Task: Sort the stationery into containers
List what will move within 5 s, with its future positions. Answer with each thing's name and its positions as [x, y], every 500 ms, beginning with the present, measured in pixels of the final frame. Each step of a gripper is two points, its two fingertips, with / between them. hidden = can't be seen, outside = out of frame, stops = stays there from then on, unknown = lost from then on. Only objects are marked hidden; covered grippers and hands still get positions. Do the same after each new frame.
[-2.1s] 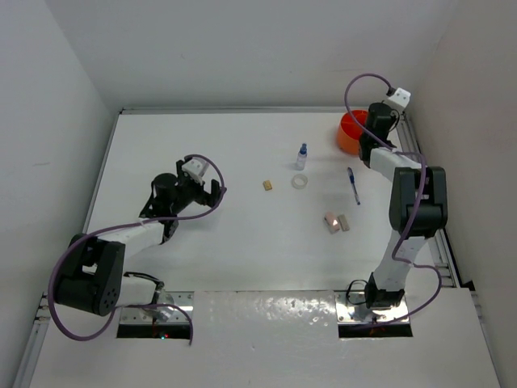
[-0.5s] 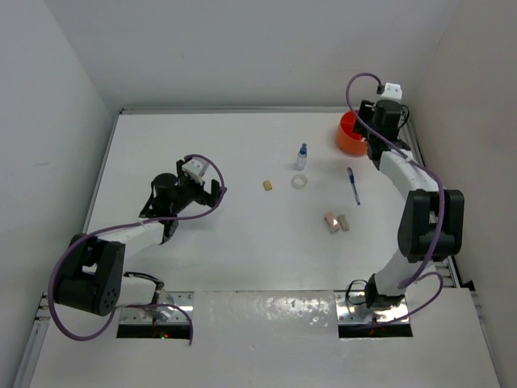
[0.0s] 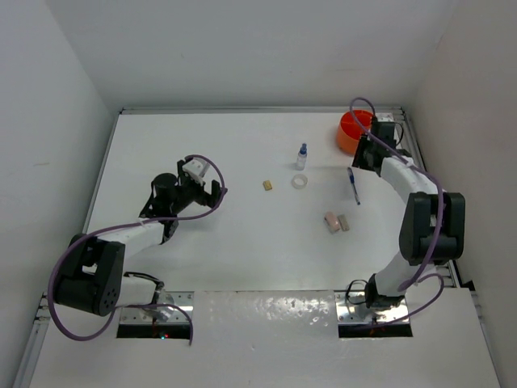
orange round organizer: [357, 133] [357, 133] [357, 133] [357, 133] [357, 133] [357, 133] [357, 133] [354, 136] [349, 140] [348, 142] [347, 144]
robot's right gripper: [358, 162]/[367, 164] [383, 82]/[386, 83] [377, 105]/[382, 107] [385, 106]/[390, 108] [384, 110]/[388, 113] [381, 116]/[386, 119] [381, 118]/[383, 120] [377, 119]/[379, 120] [375, 119]/[377, 119] [369, 121]/[371, 122] [366, 127]/[369, 128]

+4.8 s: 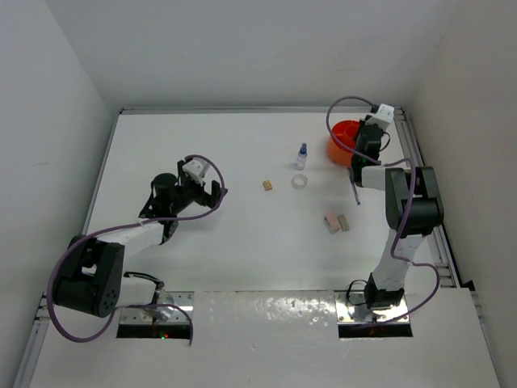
blue pen: [354, 186] [354, 186] [354, 186] [354, 186] [354, 186] [356, 188] [357, 198] [361, 215] [362, 217] [364, 217] [357, 163]
robot's right gripper: [368, 124]/[370, 125] [362, 127]/[373, 131] [361, 126]/[372, 127] [350, 194]/[357, 194] [349, 197]/[357, 197] [353, 191]/[360, 191] [359, 208]/[359, 208] [358, 212]/[366, 214] [360, 205]/[366, 206] [365, 209]/[366, 209] [361, 153]/[361, 154]

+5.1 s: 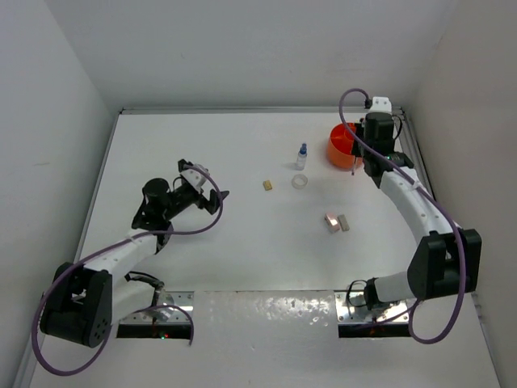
blue pen: [356, 157] hidden hidden hidden hidden hidden hidden [367, 141] stops
pink mini stapler: [331, 222] [331, 222] [331, 222] [331, 222] [331, 222] [331, 222] [331, 222] hidden hidden [327, 211] [328, 205]
robot's left gripper: [209, 170]/[228, 191] [211, 177]/[229, 198] [210, 177]/[229, 198] [210, 178]/[229, 198] [210, 178]/[229, 198] [209, 178]/[229, 198] [202, 178]/[225, 191] [207, 184]/[230, 197] [205, 183]/[229, 197] [204, 184]/[228, 197] [202, 186]/[227, 199]
robot's right gripper: [360, 143]/[361, 143] [369, 117]/[370, 118] [372, 121]/[373, 121] [368, 138]/[369, 138] [360, 138]/[371, 143] [360, 127]/[367, 129] [342, 167]/[348, 167] [319, 227]/[337, 224] [328, 229]/[338, 227] [329, 211]/[331, 211] [324, 195]/[341, 190]

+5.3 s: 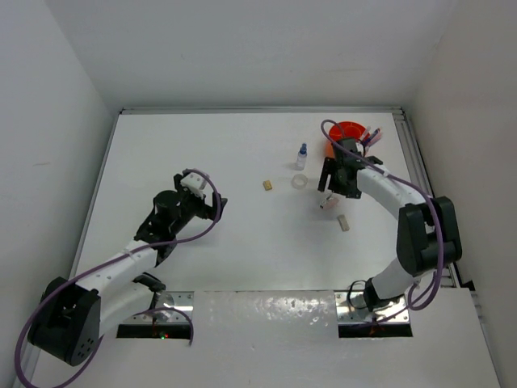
pink mini stapler: [329, 202] [329, 202] [329, 202] [325, 194] [322, 185] hidden hidden hidden hidden hidden hidden
robot's left gripper: [202, 186]/[226, 198] [200, 187]/[225, 199] [199, 186]/[224, 198] [199, 186]/[224, 198] [196, 186]/[222, 197] [189, 183]/[215, 191] [186, 182]/[212, 190] [186, 182]/[212, 190] [186, 181]/[213, 189] [185, 179]/[211, 186] [186, 176]/[212, 184]
robot's right gripper: [323, 190]/[346, 195] [321, 187]/[340, 202] [329, 195]/[340, 204] [331, 195]/[337, 199] [319, 140]/[326, 141] [342, 127]/[349, 128] [342, 129]/[348, 131] [343, 131]/[349, 132] [346, 128]/[352, 129] [349, 134]/[355, 136] [351, 134]/[357, 137]

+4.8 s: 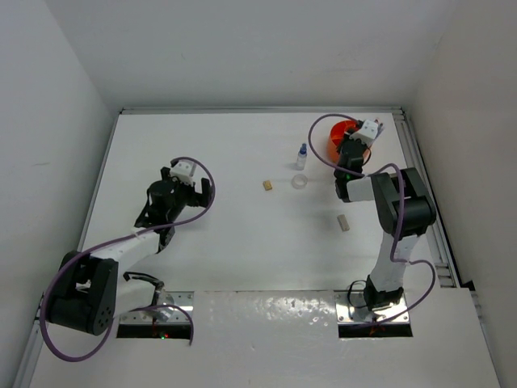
pink mini stapler: hidden hidden hidden hidden [347, 134] [348, 135] [347, 136] [344, 136] [343, 139] [343, 142] [345, 144]
robot's left gripper: [186, 178]/[212, 186] [184, 173]/[211, 181] [183, 173]/[209, 180] [184, 174]/[210, 181] [204, 161]/[226, 179] stops
robot's right gripper: [350, 134]/[357, 137] [350, 134]/[357, 136] [350, 134]/[357, 136] [347, 131]/[353, 132] [345, 127]/[352, 127] [347, 132]/[353, 131] [339, 133]/[345, 130] [338, 132]/[343, 128] [338, 139]/[343, 134] [337, 143]/[346, 134] [338, 140]/[352, 128]

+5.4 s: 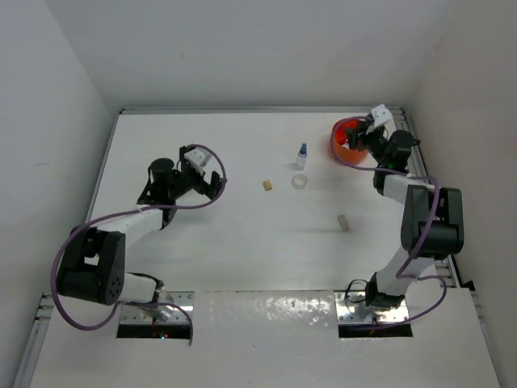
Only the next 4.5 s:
robot's left gripper: [206, 162]/[226, 179] [204, 162]/[225, 178] [201, 166]/[223, 181] [198, 167]/[222, 182] stops
robot's right gripper: [344, 127]/[356, 121] [334, 134]/[341, 134] [303, 148]/[328, 145] [290, 153]/[311, 148] [295, 153]/[309, 151] [297, 155]/[308, 153] [299, 152]/[307, 151] [342, 100]/[351, 101] [359, 114]/[367, 116] [355, 124]/[363, 125]

